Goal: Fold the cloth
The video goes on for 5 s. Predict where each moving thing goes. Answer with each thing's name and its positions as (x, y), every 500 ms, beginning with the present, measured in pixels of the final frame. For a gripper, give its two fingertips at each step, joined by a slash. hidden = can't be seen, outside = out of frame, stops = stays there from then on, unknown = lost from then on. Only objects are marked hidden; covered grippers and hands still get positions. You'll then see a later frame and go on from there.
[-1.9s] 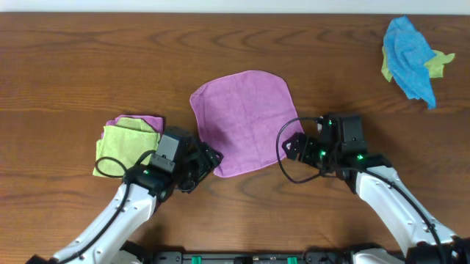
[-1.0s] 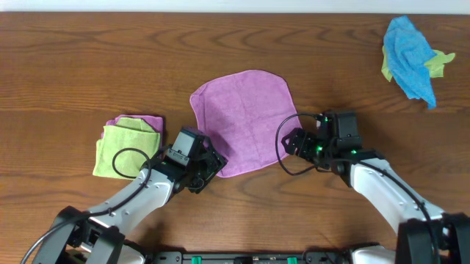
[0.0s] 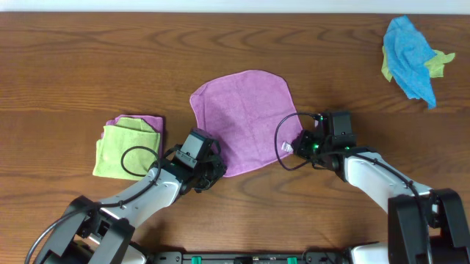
purple cloth with white tag: (247, 122) (247, 124) (250, 137) (252, 154) (252, 158) (251, 147) (251, 141) (250, 138) (250, 135) stops
robot's left gripper: (222, 171)/(225, 168) (223, 172)/(223, 172) (216, 187)/(216, 187) (208, 202)/(209, 201) (205, 197)/(205, 196) (203, 170)/(204, 169) (203, 145)/(204, 144) (209, 123)/(210, 123) (208, 123)/(208, 123) (206, 119)/(206, 119) (204, 117)/(204, 117)
robot's right gripper: (293, 144)/(295, 145) (293, 152)/(293, 152) (297, 166)/(297, 166) (289, 187)/(289, 187) (290, 185)/(290, 185) (291, 161)/(291, 161) (288, 143)/(288, 143) (293, 130)/(293, 130) (295, 122)/(295, 122) (293, 120)/(293, 120) (291, 117)/(291, 117)

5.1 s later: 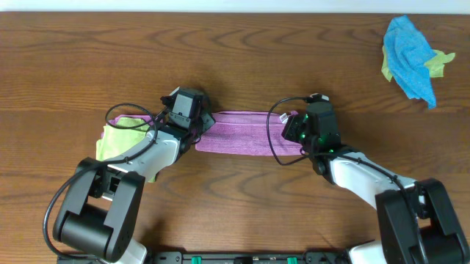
purple cloth with white tag: (250, 133) (250, 132) (249, 130) (249, 128) (249, 128) (249, 128) (249, 128) (249, 128) (247, 128) (244, 128) (238, 128)
robot's left gripper: (203, 117)/(204, 116) (191, 123)/(208, 111) (185, 125)/(204, 114) (202, 120)/(209, 116) (209, 131)/(209, 131) (208, 136)/(209, 135) stops
robot's right gripper: (291, 118)/(291, 118) (278, 115)/(306, 123) (287, 126)/(317, 137) (288, 144)/(315, 162) (287, 141)/(311, 162) (281, 137)/(303, 157) (281, 130)/(296, 145) (290, 141)/(291, 141) (287, 138)/(287, 138) (275, 136)/(275, 136) (264, 125)/(264, 125)

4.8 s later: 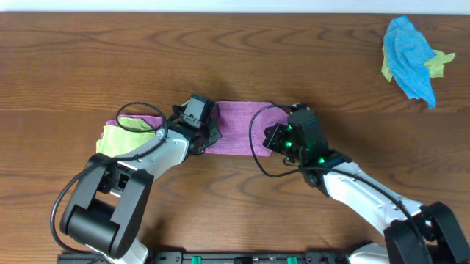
purple cloth with white tag: (240, 128) (235, 127) (233, 127) (229, 127) (224, 127) (220, 128) (218, 128) (213, 128) stops
robot's left gripper: (210, 136)/(211, 136) (212, 137)/(212, 136) (213, 139)/(213, 139) (211, 136)/(211, 135) (174, 123)/(175, 123) (168, 125)/(168, 124) (159, 124)/(160, 124) (158, 118)/(159, 118) (157, 113)/(158, 113) (158, 123)/(163, 120) (160, 132)/(168, 125)
robot's right gripper: (266, 130)/(266, 130) (256, 124)/(256, 124) (250, 124)/(250, 124) (238, 123)/(238, 123) (224, 126)/(224, 126) (206, 127)/(206, 127) (194, 140)/(204, 139) (183, 143)/(205, 141) (189, 138)/(214, 136) (217, 130)/(251, 126) (289, 165)/(326, 159)

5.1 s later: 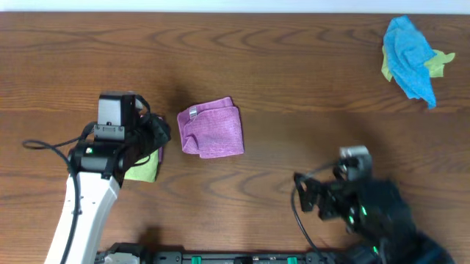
purple cloth with white tag: (211, 129) (211, 129) (211, 129) (211, 129) (211, 129) (212, 128) (213, 126) (214, 125) (214, 125) (215, 126) (218, 123)
robot's left gripper: (159, 133)/(168, 127) (155, 142)/(164, 136) (157, 148)/(164, 143) (177, 167)/(185, 156) (192, 167)/(204, 143) (198, 163)/(207, 137) (205, 155)/(211, 130) (208, 153)/(213, 134) (207, 152)/(209, 145) (209, 150)/(210, 150) (220, 141)/(220, 140)
robot's right gripper: (297, 177)/(332, 172) (316, 190)/(350, 187) (348, 177)/(387, 187) (352, 177)/(391, 188) stops

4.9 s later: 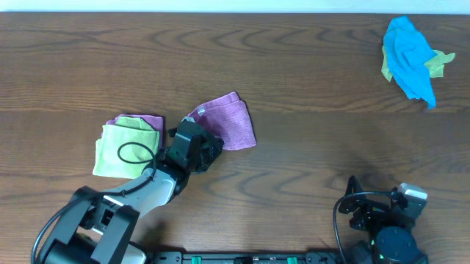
purple cloth with white tag: (221, 123) (206, 123) (185, 112) (166, 102) (152, 108) (146, 114) (140, 123) (134, 132) (129, 139) (125, 142) (125, 144)
robot's left gripper: (221, 142)/(221, 141) (201, 124)/(201, 124) (184, 112)/(185, 111) (167, 97)/(167, 96) (149, 105)/(150, 104) (143, 114)/(143, 114) (131, 119)/(131, 118) (121, 131)/(122, 130) (121, 148)/(122, 147) (111, 160)/(115, 156) (105, 169)/(112, 160)

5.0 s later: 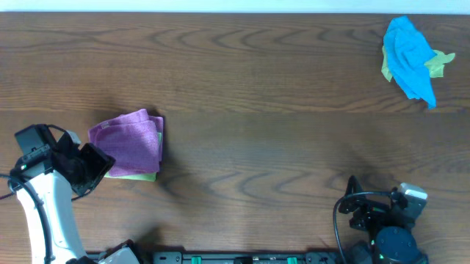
robot's left gripper: (105, 169)/(112, 160) (95, 179)/(102, 168) (94, 159)/(112, 134) (90, 145)/(101, 118) (109, 118)/(141, 109) (123, 145)/(161, 150) (138, 168)/(173, 176) (141, 168)/(176, 180) (124, 173)/(161, 176) stops
robot's right gripper: (352, 177)/(391, 188) (352, 177)/(391, 188) (352, 177)/(391, 188) (352, 177)/(391, 188) (352, 177)/(391, 188) (352, 177)/(391, 188) (352, 177)/(391, 188) (352, 177)/(391, 188) (352, 177)/(391, 188) (352, 177)/(391, 188) (362, 175)/(401, 190)

